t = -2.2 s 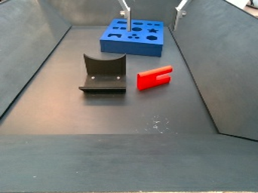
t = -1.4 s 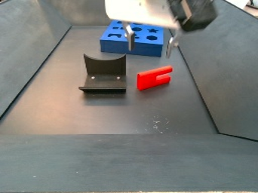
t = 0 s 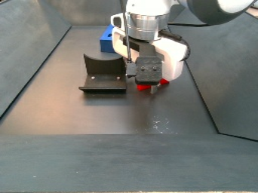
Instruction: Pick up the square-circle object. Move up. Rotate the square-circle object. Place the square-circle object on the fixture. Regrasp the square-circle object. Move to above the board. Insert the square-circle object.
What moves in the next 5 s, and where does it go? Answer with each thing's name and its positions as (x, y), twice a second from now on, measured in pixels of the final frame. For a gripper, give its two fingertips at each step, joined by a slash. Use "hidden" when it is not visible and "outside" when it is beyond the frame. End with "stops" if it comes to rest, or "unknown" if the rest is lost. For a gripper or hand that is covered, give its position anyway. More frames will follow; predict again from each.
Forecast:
red square-circle peg: (154, 78) (151, 75) (150, 73) (151, 68) (155, 60) (172, 53) (175, 55) (179, 57) (180, 60) (179, 63) (176, 65)
gripper: (131, 77)/(152, 90) (138, 80)/(148, 86) (137, 77)/(146, 83) (138, 77)/(147, 83) (140, 63)/(149, 69) (158, 57)/(170, 63) (159, 57)/(168, 65) (162, 57)/(165, 65) (164, 58)/(162, 65) (167, 58)/(159, 64) (169, 59)/(157, 63)

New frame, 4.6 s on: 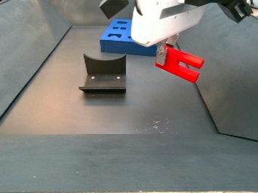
red square-circle peg: (179, 63) (175, 65) (171, 66) (169, 71) (166, 87) (164, 94) (162, 95) stops
gripper: (167, 58)/(159, 64) (169, 60)/(157, 63) (171, 61)/(156, 61) (170, 66)/(156, 66) (167, 82)/(154, 82) (165, 89)/(152, 89) (165, 89)/(152, 89) (173, 87)/(144, 86) (177, 70)/(145, 70) (182, 54)/(148, 54) (179, 53)/(150, 59)

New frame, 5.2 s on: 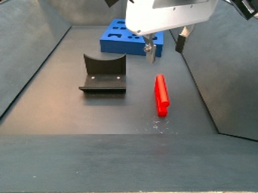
gripper: (177, 52)/(152, 61) (172, 50)/(157, 63) (166, 49)/(163, 65) (160, 48)/(170, 65) (155, 49)/(176, 65) (151, 50)/(180, 63) (148, 52)/(183, 60) (148, 55)/(182, 57) (147, 64)/(181, 65) (146, 80)/(177, 81) (145, 91)/(173, 93)

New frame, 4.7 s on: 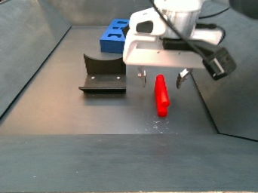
red square-circle peg: (162, 95) (162, 95) (165, 82) (168, 66) (173, 44) (170, 27) (153, 27) (135, 27) (119, 24) (111, 27) (109, 37)
gripper: (146, 85)/(175, 86) (152, 92)/(165, 92) (153, 81)/(167, 81) (155, 67)/(169, 68) (158, 46)/(174, 47) (156, 30)/(172, 31) (138, 30)/(154, 31) (124, 30)/(140, 31) (111, 23)/(126, 25) (99, 19)/(114, 20) (95, 17)/(111, 18)

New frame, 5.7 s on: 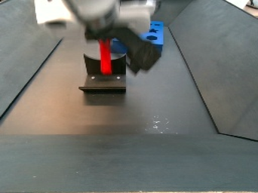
red square-circle peg: (105, 52) (104, 61) (104, 67) stops
gripper: (98, 43)/(112, 42) (98, 57)/(111, 56) (92, 58)/(116, 57) (85, 42)/(116, 41) (81, 19)/(116, 18) (84, 6)/(118, 3) (84, 7)/(118, 4) (84, 9)/(118, 6) (84, 8)/(120, 5) (84, 6)/(120, 4) (84, 6)/(120, 3)

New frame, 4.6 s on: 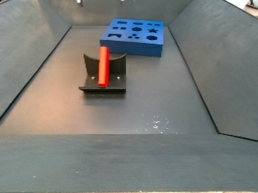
red square-circle peg: (104, 67) (104, 67) (104, 67) (104, 67) (104, 67) (105, 65) (105, 50) (104, 25) (104, 6) hidden hidden
gripper: (84, 5)/(120, 4) (85, 10)/(121, 7) (91, 38)/(123, 34) (92, 59)/(122, 55) (92, 66)/(121, 63) (100, 65)/(113, 64) (99, 49)/(113, 48) (97, 25)/(113, 24) outside outside outside

